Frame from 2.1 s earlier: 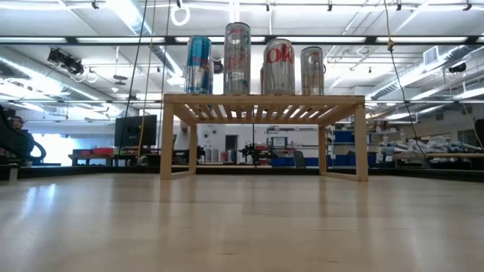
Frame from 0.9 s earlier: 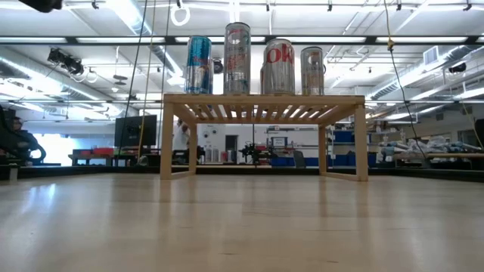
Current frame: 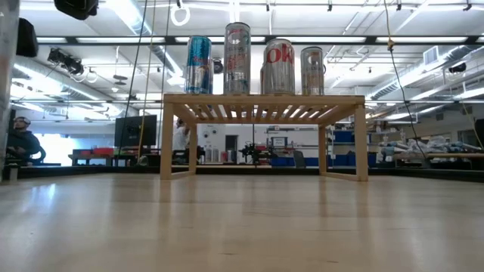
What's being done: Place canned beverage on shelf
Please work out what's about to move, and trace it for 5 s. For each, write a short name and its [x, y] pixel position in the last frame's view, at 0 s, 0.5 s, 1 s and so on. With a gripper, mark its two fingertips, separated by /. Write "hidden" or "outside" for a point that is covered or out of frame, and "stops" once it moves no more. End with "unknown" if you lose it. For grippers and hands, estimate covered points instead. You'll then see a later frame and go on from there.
tall silver can with orange lettering: [5, 79] [9, 85] [57, 42] [111, 24] [147, 15] [178, 11] [203, 9] [203, 8] [203, 7] [204, 8] [202, 14]
robot's left gripper: outside outside [38, 6]/outside outside outside outside outside outside outside outside outside

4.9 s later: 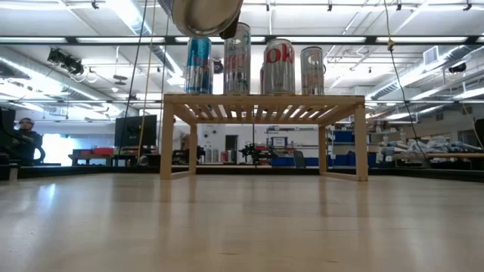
tall silver can with orange lettering: [202, 12] [202, 21] [240, 15] [279, 9] [302, 5] hidden hidden [364, 7] [356, 22] [343, 38] [330, 55]
robot's right gripper: outside outside/[170, 16] outside/[210, 8] outside outside outside outside outside [338, 13]/[342, 26] [331, 37]/[335, 48] [316, 56]/[321, 64]

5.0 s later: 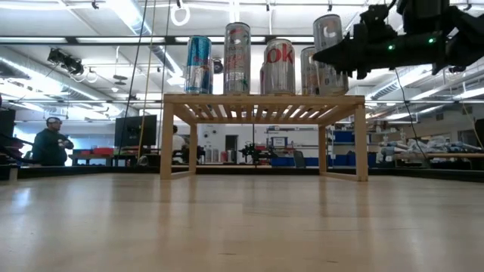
robot's left gripper: outside outside outside outside outside outside outside outside outside outside [133, 43]/[103, 5]
robot's right gripper: [316, 56]/[321, 64] [311, 62]/[316, 69] [310, 63]/[317, 72] [310, 61]/[318, 72] [320, 38]/[324, 53] [324, 36]/[328, 51] [324, 36]/[326, 52] [323, 12]/[324, 31] outside/[339, 1] outside outside/[381, 23]

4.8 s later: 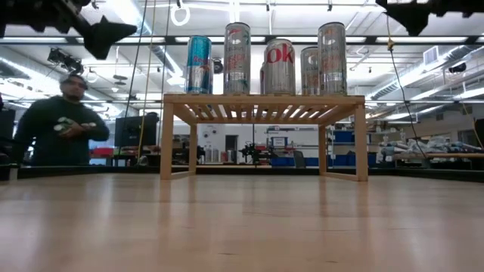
robot's left gripper: [134, 26]/outside [130, 65]/[97, 34] [128, 78]/[93, 52] [127, 83]/[91, 65] [127, 84]/[91, 65] [127, 86]/[91, 68] [126, 65]/[90, 42] [124, 55]/[88, 30] [119, 59]/[83, 34] stops
robot's right gripper: outside/[378, 8] [386, 23]/[372, 51] [379, 50]/[365, 75] [377, 62]/[364, 84] stops

